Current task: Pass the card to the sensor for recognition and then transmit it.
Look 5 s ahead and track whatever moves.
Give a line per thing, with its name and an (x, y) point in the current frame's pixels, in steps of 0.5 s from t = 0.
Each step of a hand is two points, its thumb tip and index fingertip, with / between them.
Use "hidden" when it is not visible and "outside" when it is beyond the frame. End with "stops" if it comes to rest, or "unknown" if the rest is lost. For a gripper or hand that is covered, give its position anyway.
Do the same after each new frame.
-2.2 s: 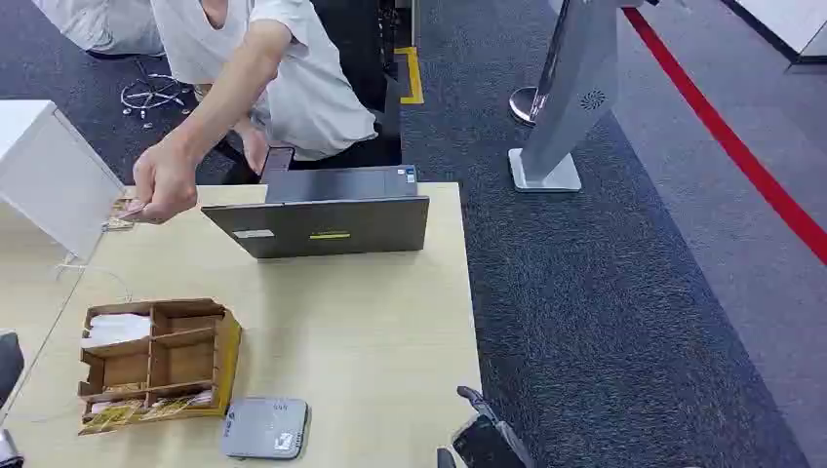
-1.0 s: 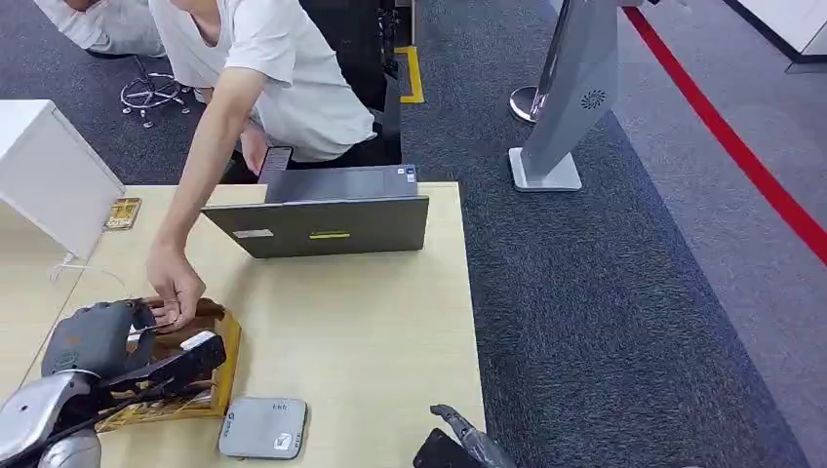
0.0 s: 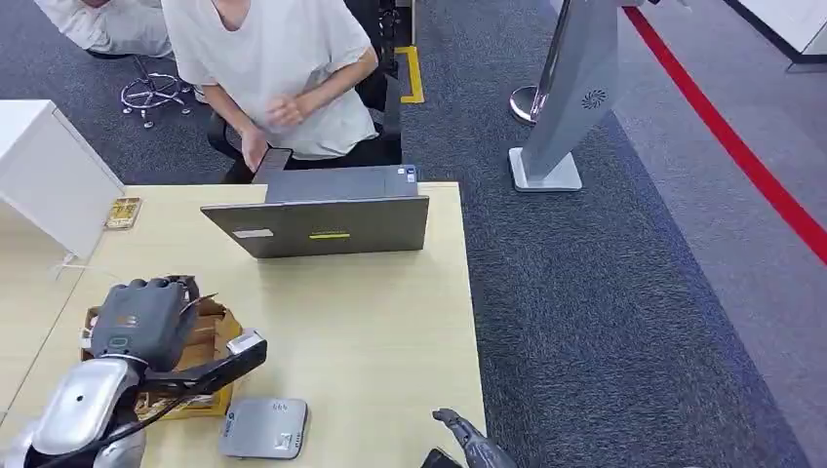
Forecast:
white printed card: (191, 308) (261, 340) (265, 372) (269, 405) (268, 417) (256, 336) (208, 217) (195, 195) (194, 197) (203, 209) (202, 212)
left robot hand: (189, 314)/(193, 297) (269, 341)/(273, 327) (269, 375)/(274, 361) (270, 409)/(276, 394) (268, 422)/(275, 407) (264, 336)/(267, 322) (211, 220)/(209, 206) (200, 209)/(195, 160) (204, 222)/(194, 128) (221, 293)/(226, 197) (216, 413)/(233, 318)
right robot hand: (426, 466)/(434, 414) (424, 465)/(429, 419) (417, 466)/(423, 419) (411, 466)/(417, 419) (409, 466)/(416, 420) (417, 466)/(423, 410) (415, 466)/(418, 422) (415, 466)/(418, 426) (417, 466)/(421, 428) (423, 466)/(429, 423) (427, 466)/(434, 421)
human hand on the right: (269, 106)/(271, 123) (359, 169)/(379, 177) (362, 172)/(377, 180) (364, 175)/(376, 183) (303, 138)/(311, 151) (247, 123)/(255, 133) (206, 129)/(226, 170) (200, 155)/(217, 188) (204, 186)/(212, 199) (223, 162)/(227, 176) (327, 163)/(342, 172)

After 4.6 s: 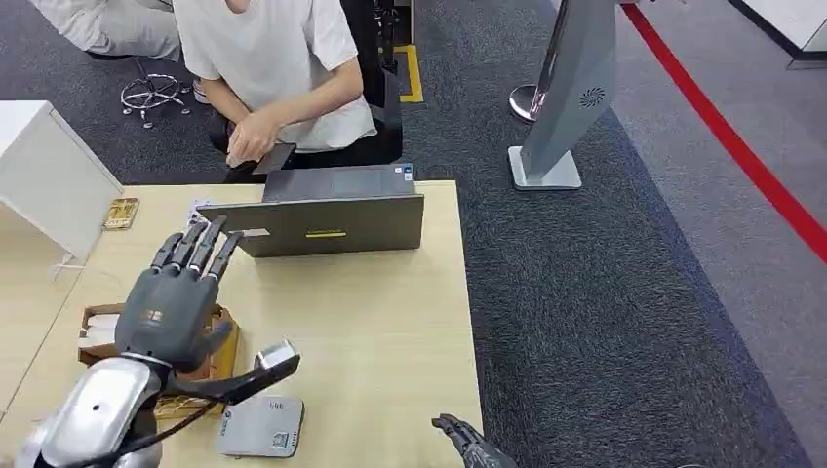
black smartphone: (274, 159) (275, 156) (284, 156) (293, 155) (294, 156) (295, 156) (298, 156) (294, 157) (289, 156) stops
left robot hand: (227, 327)/(239, 233) (213, 434)/(231, 339) (190, 439)/(194, 344) (167, 444)/(157, 350) (166, 441)/(149, 349) (165, 440)/(141, 350) (146, 462)/(119, 373) (143, 466)/(115, 378) (135, 465)/(105, 376) (130, 458)/(99, 370) (132, 446)/(100, 359)
human hand on the left: (267, 151)/(257, 160) (273, 150)/(258, 159) (280, 150)/(268, 160) (287, 150)/(277, 160) (288, 150)/(277, 161) (288, 152)/(278, 163) (290, 153)/(283, 162) (285, 153)/(277, 162) (284, 151)/(272, 160) stops
human hand on the right: (229, 151)/(231, 164) (351, 165)/(370, 175) (382, 172)/(400, 178) (412, 179)/(430, 181) (415, 180)/(432, 182) (413, 180)/(426, 184) (416, 179)/(429, 184) (418, 178)/(435, 182) (418, 180)/(431, 185) stops
background person's hand: outside outside outside outside outside outside outside (185, 52)/(185, 63) (167, 70)/(162, 82) (156, 81)/(151, 92) (157, 79)/(152, 91)

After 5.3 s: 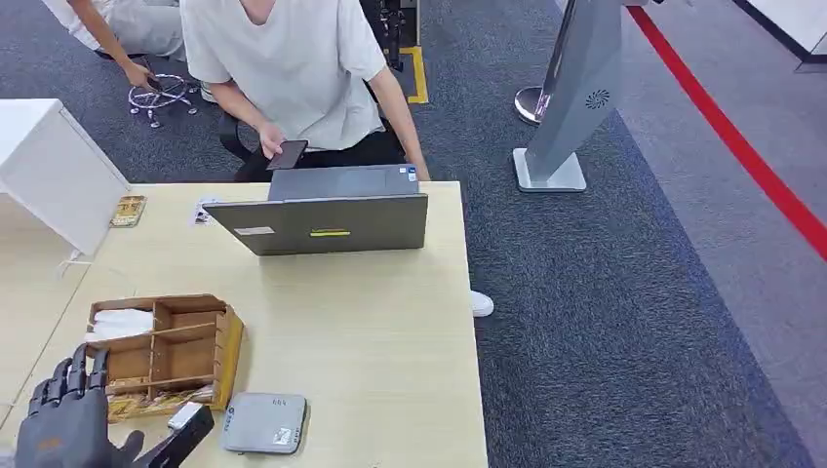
gold printed card: (171, 399) (171, 399) (171, 399) (171, 399) (170, 398) (169, 395) (134, 353) hidden (44, 156) (78, 152) (183, 175)
cardboard divider box: (163, 357) (163, 357) (163, 357) (163, 357) (156, 365) (144, 378) stops
left robot hand: (137, 434)/(103, 349) (155, 425)/(128, 341) (167, 426)/(145, 344) (174, 416)/(164, 369) (175, 406)/(174, 385) (175, 401)/(174, 385) (140, 359)/(142, 345) (67, 245)/(69, 233) (39, 170)/(40, 159) (58, 182)/(33, 116) (57, 223)/(10, 121)
human hand on the right: (417, 181)/(429, 187) (417, 181)/(429, 187) (417, 181)/(427, 187) (415, 181)/(426, 187) (415, 181)/(426, 187) (416, 181)/(427, 187) (409, 178)/(426, 184) (291, 124)/(297, 149) (121, 136)/(114, 136) (94, 154)/(87, 149) (190, 167)/(190, 181)

